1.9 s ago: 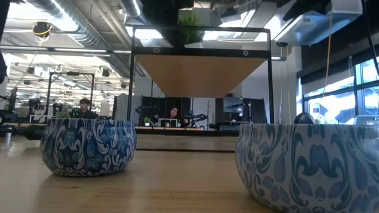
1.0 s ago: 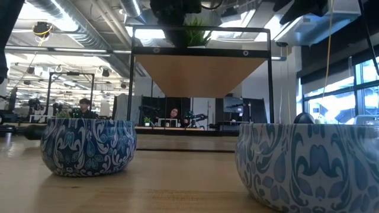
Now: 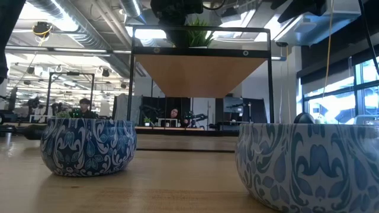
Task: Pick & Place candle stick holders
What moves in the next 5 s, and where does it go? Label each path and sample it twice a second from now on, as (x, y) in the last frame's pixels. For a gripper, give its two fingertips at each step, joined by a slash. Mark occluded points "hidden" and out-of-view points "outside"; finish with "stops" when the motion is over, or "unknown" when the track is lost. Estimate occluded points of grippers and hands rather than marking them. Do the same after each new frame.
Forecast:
robot's left gripper: (186, 54)/(186, 54) (186, 55)/(186, 54) (190, 51)/(190, 51) (191, 51)/(191, 51) (190, 51)/(190, 51) (191, 50)/(191, 49) (192, 50)/(191, 50) (195, 43)/(194, 41) (191, 36)/(190, 34) (185, 32)/(184, 30) (176, 37)/(176, 37)

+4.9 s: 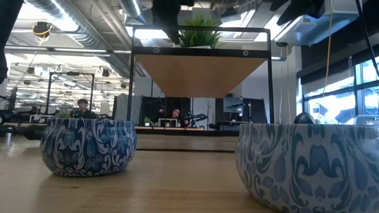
robot's left gripper: (176, 42)/(176, 42) (155, 25)/(155, 25) (158, 43)/(158, 43) (179, 62)/(179, 62) (181, 64)/(181, 64) (181, 66)/(181, 66) (181, 66)/(181, 66) (180, 65)/(180, 65) (155, 37)/(155, 37) outside outside
robot's right gripper: (270, 9)/(277, 23) (271, 9)/(277, 23) (267, 6)/(274, 21) (258, 2)/(266, 17) (257, 2)/(265, 17) (257, 2)/(265, 17) (256, 3)/(265, 17) (256, 3)/(265, 17) outside/(266, 14) outside outside

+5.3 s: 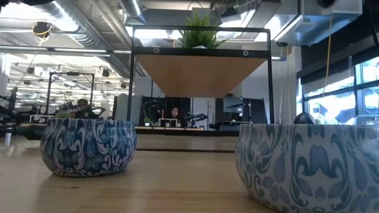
robot's right gripper: outside outside (352, 88)/(373, 90) (360, 127)/outside (360, 128)/outside (364, 127)/outside (362, 135)/outside (376, 136)/outside outside outside outside

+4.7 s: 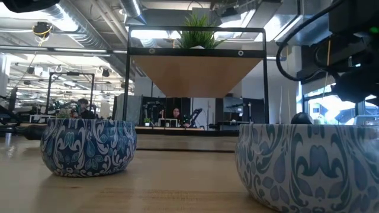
black candlestick holder: (315, 128) (319, 128) (322, 128) (327, 129) (329, 129) (327, 129) (320, 118) (309, 89) (301, 13) hidden hidden

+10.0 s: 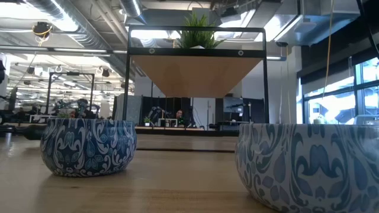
black candlestick holder: hidden (155, 6) (169, 8) (166, 23) (168, 31) (172, 39) (172, 42) (172, 43) (174, 46) stops
robot's left gripper: outside outside (173, 0)/outside (167, 20)/(167, 20) (172, 39)/(172, 39) (178, 55)/(178, 54) (178, 60)/(178, 60) (177, 61)/(177, 61) (180, 68)/(180, 68) stops
robot's right gripper: outside outside outside outside outside/(257, 7) stops

